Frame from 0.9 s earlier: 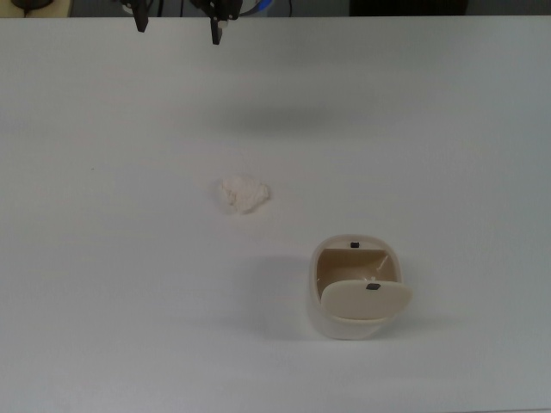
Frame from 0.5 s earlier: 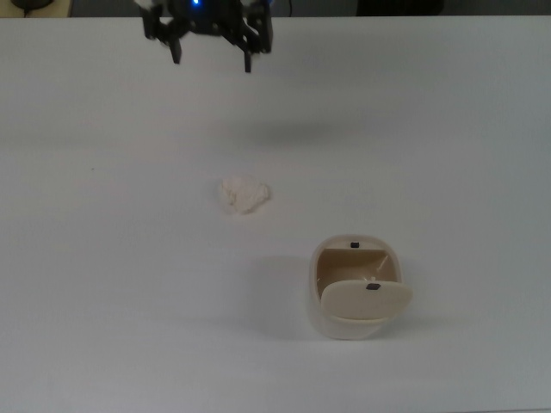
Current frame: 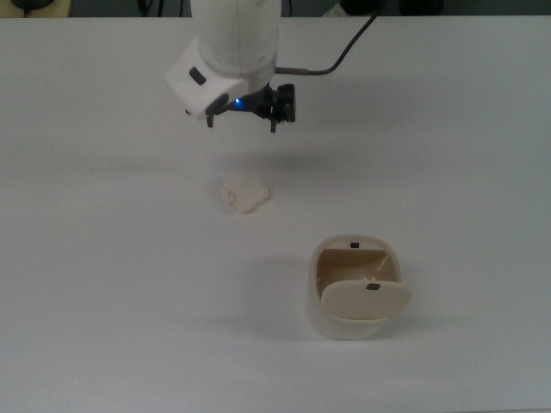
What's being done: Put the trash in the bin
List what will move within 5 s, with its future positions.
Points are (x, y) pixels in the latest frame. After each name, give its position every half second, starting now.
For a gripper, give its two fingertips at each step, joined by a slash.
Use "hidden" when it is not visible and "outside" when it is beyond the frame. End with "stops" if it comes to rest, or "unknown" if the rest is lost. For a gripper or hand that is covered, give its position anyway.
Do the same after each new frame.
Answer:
crumpled white tissue: (244, 194) (244, 194) (245, 194) (251, 195) (274, 203) (329, 240) (346, 271) (346, 280) stops
gripper: (215, 124)/(271, 128) (228, 176)/(278, 176) (233, 188)/(268, 188) (245, 190)/(256, 190) (269, 192)/(276, 192) (333, 237)/(343, 236) (319, 261)/(363, 259) (267, 201)/(327, 207) (163, 96)/(225, 115) (139, 45)/(205, 59) (143, 49)/(208, 62)

